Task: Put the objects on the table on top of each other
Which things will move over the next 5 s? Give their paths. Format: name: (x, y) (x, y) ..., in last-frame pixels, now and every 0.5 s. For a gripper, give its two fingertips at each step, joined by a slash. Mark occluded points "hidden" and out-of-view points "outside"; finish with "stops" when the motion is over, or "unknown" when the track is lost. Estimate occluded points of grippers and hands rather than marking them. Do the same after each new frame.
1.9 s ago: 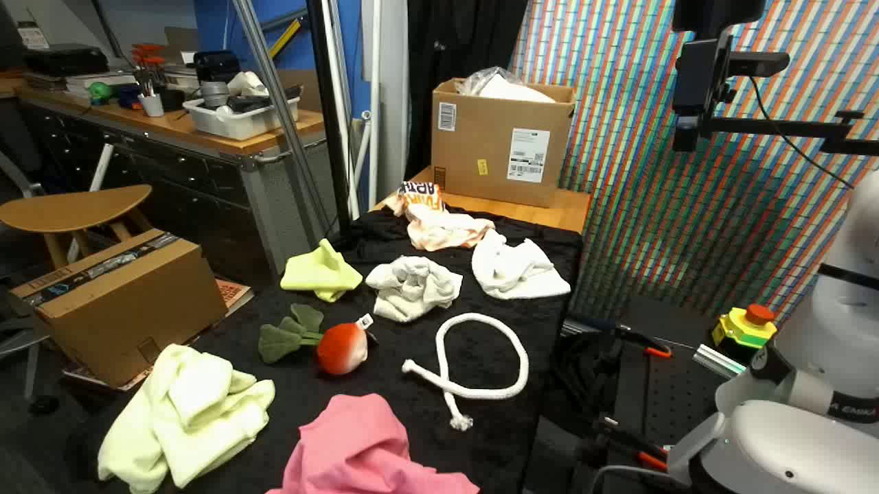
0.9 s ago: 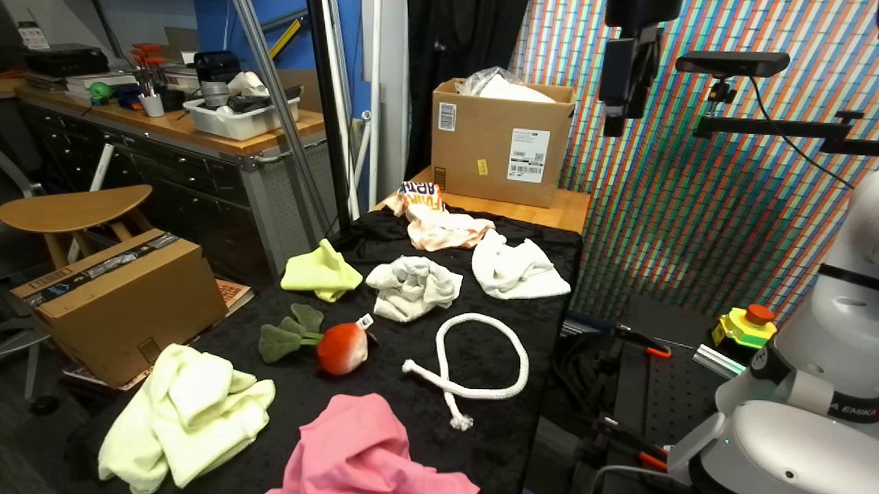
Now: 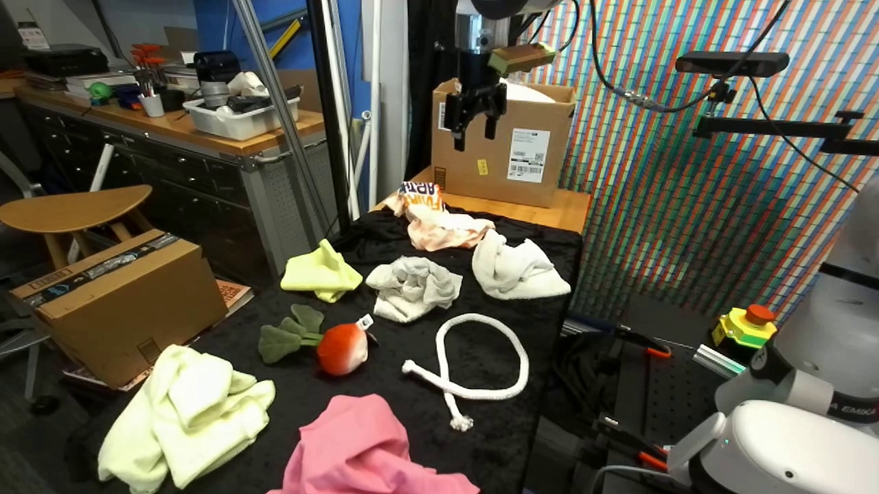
peach printed shirt: (434, 220) (434, 220) (434, 220) (434, 220) (434, 220) (434, 220) (434, 220) (434, 220) (435, 220) (433, 215) (422, 197)
gripper: (490, 137)/(462, 148) (459, 162)/(431, 173) (450, 189)/(423, 200) (453, 212)/(428, 224) (451, 221)/(426, 234) (444, 223)/(417, 234) (439, 217)/(411, 227) (446, 220)/(419, 230) (442, 226)/(427, 232) (435, 214)/(432, 215) (430, 180)/(426, 181)

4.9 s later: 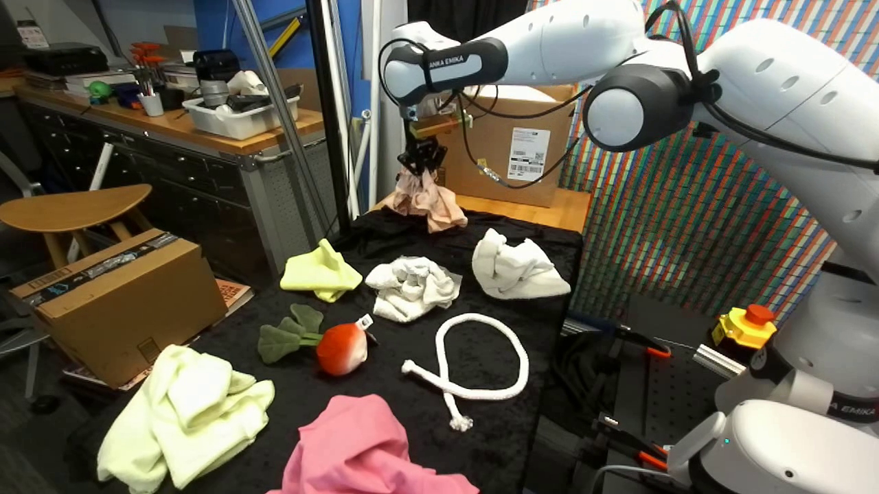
peach printed shirt: (423, 200) (419, 173) (435, 147) (444, 128) (422, 150) (400, 199) (415, 211) (432, 217) (448, 221) (441, 254) (439, 312)
gripper: (430, 186)/(427, 187) (431, 141)/(427, 143) (448, 103)/(445, 104) (473, 56)/(471, 57) (440, 77)/(439, 79) (422, 122)/(422, 124) (437, 135)/(438, 137) (461, 143)/(462, 145) (470, 154)/(470, 157) (460, 152)/(460, 161) (456, 140)/(448, 161)

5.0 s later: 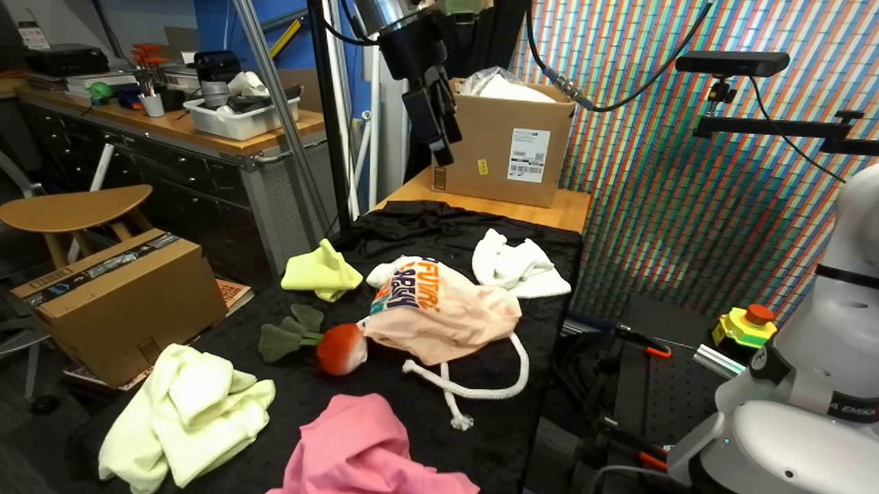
gripper: (456, 140)/(448, 161) (476, 161)/(456, 178) (501, 208)/(471, 222) (525, 245)/(489, 257) (558, 268)/(519, 277) (559, 281)/(517, 281) (554, 277)/(512, 271) (549, 265)/(510, 257) (538, 258)/(501, 250) (536, 269)/(500, 260) (535, 275)/(501, 266)

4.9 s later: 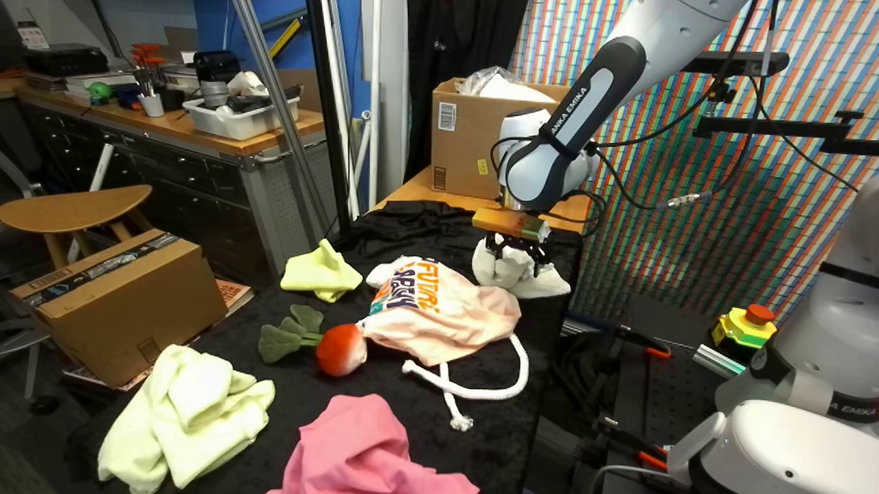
white towel: (516, 270) (518, 269) (519, 268) (513, 252) (503, 232) (476, 203) (456, 190) (439, 180) (461, 183) (465, 214) (466, 271)
gripper: (535, 274)/(501, 265) (526, 272)/(507, 267) (517, 259)/(514, 259) (512, 232)/(509, 232) (504, 187)/(501, 187) (484, 146)/(480, 146) (455, 123)/(451, 123) (448, 115)/(444, 115) (466, 107)/(463, 109) (459, 159)/(457, 161) (462, 166)/(450, 177)

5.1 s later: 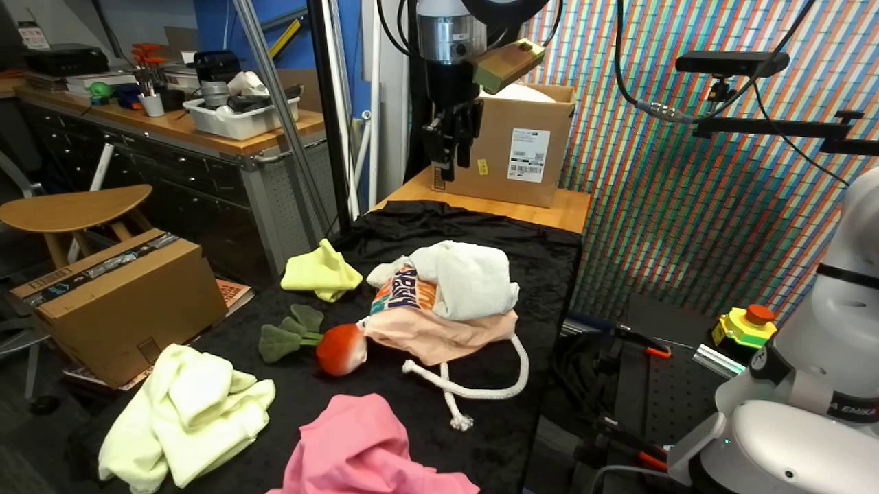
gripper: (463, 165)/(449, 177) (455, 148)/(429, 171) (397, 143)/(374, 172) (329, 175)/(311, 217) (309, 230)/(295, 279) (270, 292)/(253, 350) (229, 345)/(190, 411) (227, 344)/(176, 401) (231, 362)/(179, 417) (234, 367)/(182, 420) (238, 364)/(195, 405)

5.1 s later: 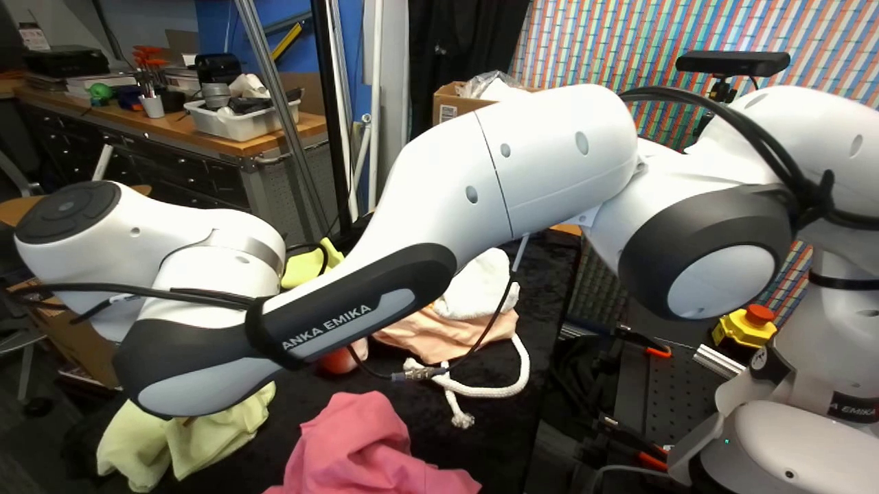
large pale green towel: (183, 420) (182, 415) (181, 397) (189, 341) (241, 277) (293, 212) (342, 196) (389, 222) (436, 248) (445, 267) (445, 270)
gripper: (237, 364)/(197, 402) (236, 368)/(226, 377) (219, 344)/(216, 347) (209, 240)/(206, 242) (241, 142)/(238, 143) (291, 97)/(288, 98) (378, 120)/(376, 121) (458, 186)/(456, 187) (485, 221)/(483, 222) (491, 212)/(477, 223) (475, 178)/(450, 200)

